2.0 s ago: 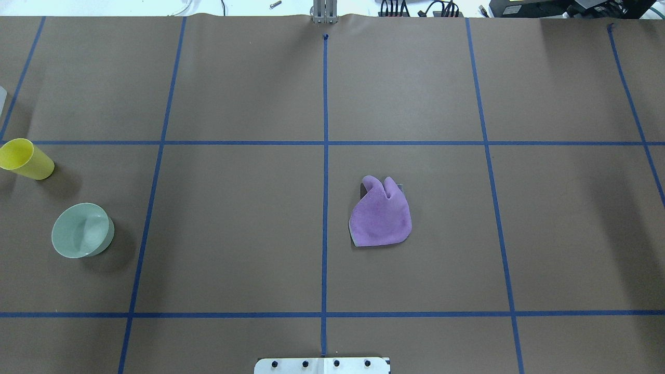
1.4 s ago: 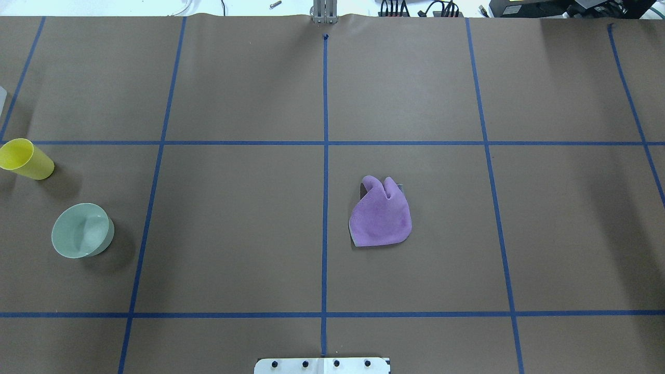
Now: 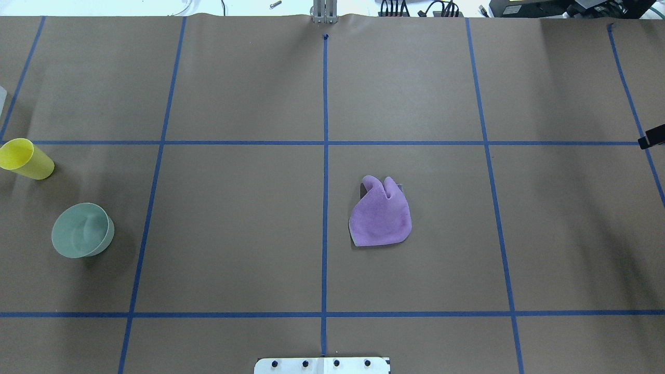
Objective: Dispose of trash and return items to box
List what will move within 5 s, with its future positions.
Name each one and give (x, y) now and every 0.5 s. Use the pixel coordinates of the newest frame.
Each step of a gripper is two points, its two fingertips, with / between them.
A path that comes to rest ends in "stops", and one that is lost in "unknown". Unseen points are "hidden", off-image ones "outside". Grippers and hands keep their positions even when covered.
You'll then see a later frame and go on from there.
yellow cup: (27, 159) (27, 159) (27, 159) (20, 144) hidden hidden hidden hidden hidden hidden hidden

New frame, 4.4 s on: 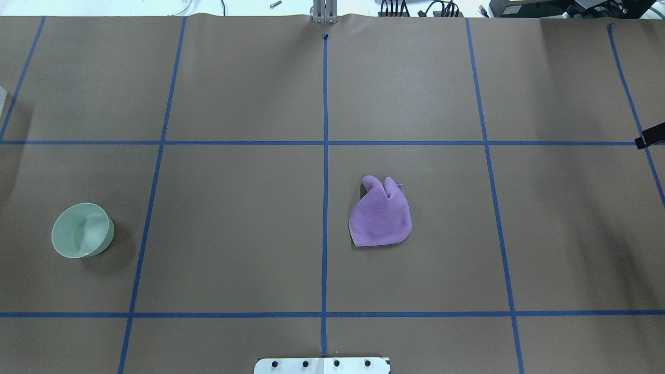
pale green bowl: (82, 230) (82, 230) (82, 230) (82, 230) (82, 230) (85, 227) (89, 221) (59, 191) hidden hidden hidden
left gripper: outside outside outside (34, 207)/(31, 213) (53, 214)/(49, 221) (71, 219)/(67, 226) (73, 212)/(70, 219) (40, 184)/(38, 191) outside outside outside

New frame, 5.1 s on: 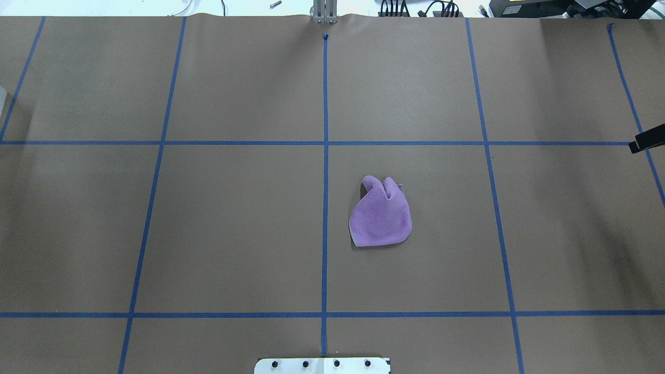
purple cloth: (380, 214) (380, 214) (380, 214) (380, 214) (380, 214) (380, 214) (380, 214) (380, 214) (380, 214) (382, 212) (394, 196)
right gripper: (630, 144)/(633, 152) (629, 144)/(632, 151) (628, 143)/(632, 151) (613, 137)/(616, 145) (597, 131)/(600, 140) (540, 146)/(548, 153) (467, 167)/(483, 172) (394, 189)/(418, 192) (372, 200)/(389, 202) (381, 199)/(389, 200) (396, 180)/(403, 181)

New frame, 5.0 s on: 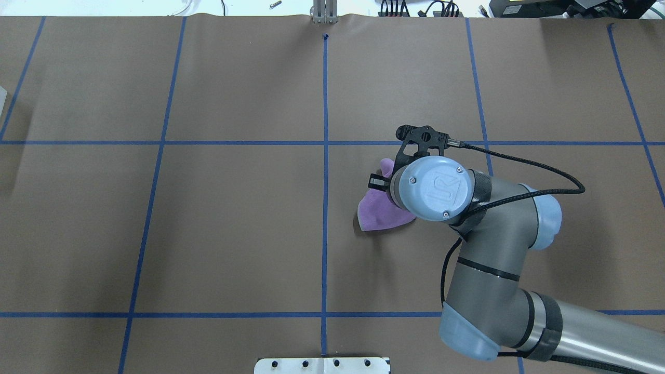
purple cloth: (391, 198) (457, 158) (547, 125) (630, 116) hidden hidden hidden hidden hidden hidden hidden
right gripper: (392, 183)/(399, 184) (463, 133)/(469, 139) (561, 95)/(565, 104) (652, 91)/(654, 98) outside outside outside outside outside outside outside

